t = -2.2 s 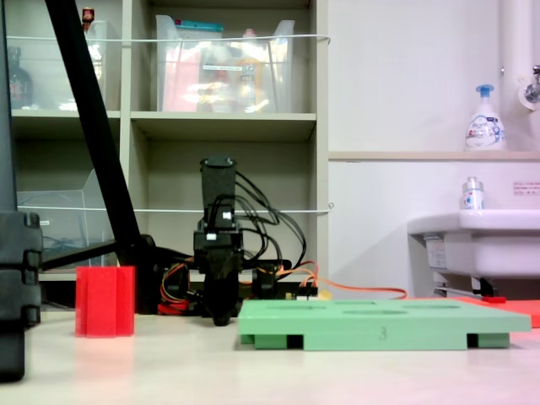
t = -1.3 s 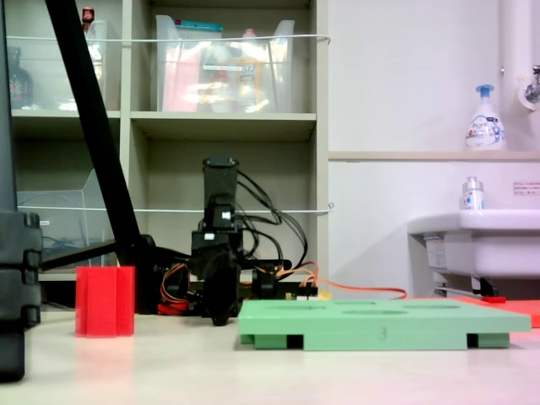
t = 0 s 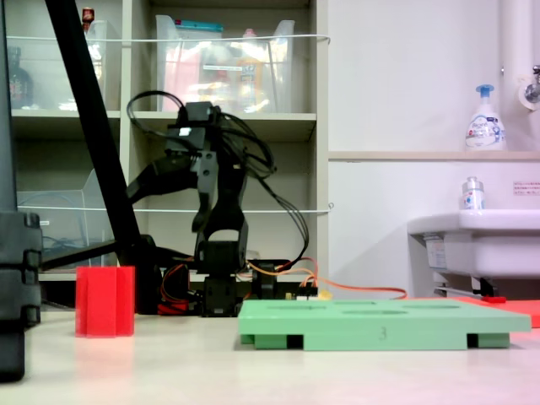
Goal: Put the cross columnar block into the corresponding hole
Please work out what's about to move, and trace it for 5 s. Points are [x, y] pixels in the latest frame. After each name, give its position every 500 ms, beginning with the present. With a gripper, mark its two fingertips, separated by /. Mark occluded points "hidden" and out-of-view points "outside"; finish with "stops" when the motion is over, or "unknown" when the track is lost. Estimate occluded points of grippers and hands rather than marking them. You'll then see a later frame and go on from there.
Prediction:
red cross-shaped block: [105, 301] [105, 301] [105, 301] [105, 301] [105, 301] [105, 301] [106, 301] [107, 300] [108, 299] [108, 298] [98, 284]
black robot gripper: [123, 203]/[195, 232] [85, 205]/[163, 246] [66, 219]/[149, 262] [58, 232]/[143, 275] [56, 248]/[143, 291] [59, 258]/[143, 296] [63, 269]/[143, 301] [67, 279]/[143, 305] [69, 278]/[143, 302] [72, 276]/[143, 298] [76, 261]/[140, 281]

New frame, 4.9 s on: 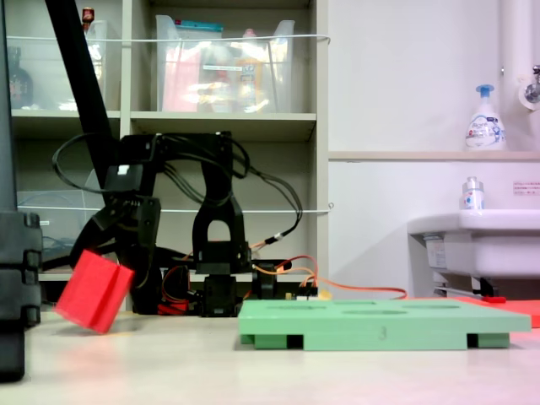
red cross-shaped block: [94, 291] [112, 257] [187, 227] [242, 241] [288, 254] [298, 261] [302, 267] [302, 273] [300, 284] [300, 288] [300, 297]
black robot gripper: [73, 267]/[137, 288] [92, 235]/[154, 254] [162, 208]/[228, 219] [214, 225]/[279, 230] [258, 240]/[323, 239] [268, 246]/[333, 246] [272, 250]/[337, 252] [272, 254]/[337, 257] [271, 265]/[337, 269] [269, 268]/[337, 273] [262, 279]/[337, 291]

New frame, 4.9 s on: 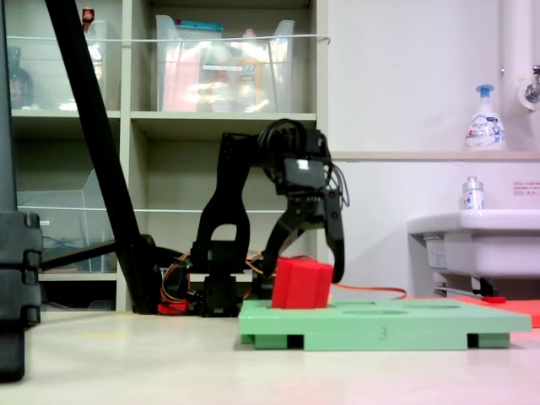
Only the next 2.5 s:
black robot gripper: [267, 276]/[336, 283] [249, 270]/[340, 293] [228, 167]/[288, 195] [191, 122]/[207, 164] [188, 269]/[211, 305] [205, 324]/[211, 322]

